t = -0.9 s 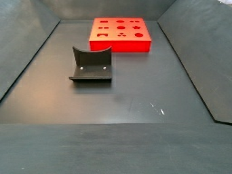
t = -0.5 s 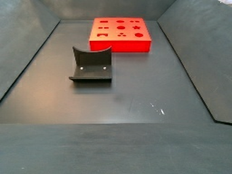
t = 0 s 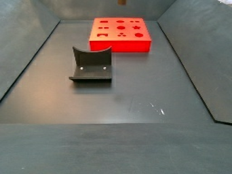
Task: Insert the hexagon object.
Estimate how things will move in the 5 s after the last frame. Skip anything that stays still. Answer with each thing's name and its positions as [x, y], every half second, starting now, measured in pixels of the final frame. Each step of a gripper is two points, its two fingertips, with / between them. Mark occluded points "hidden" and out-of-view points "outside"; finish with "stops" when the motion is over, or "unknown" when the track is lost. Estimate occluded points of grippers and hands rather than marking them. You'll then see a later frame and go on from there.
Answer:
brown hexagonal peg: [122, 1] [130, 6] [137, 9] [143, 13] [144, 15] [141, 17] [142, 21] [143, 22] [144, 24] [145, 26] [144, 29]
robot gripper: outside outside outside outside [140, 11]/[150, 12] [137, 12]/[147, 14] [138, 16]/[148, 18] [139, 17]/[149, 19] [141, 19]/[151, 21] [141, 22]/[151, 24] [139, 26]/[149, 27]

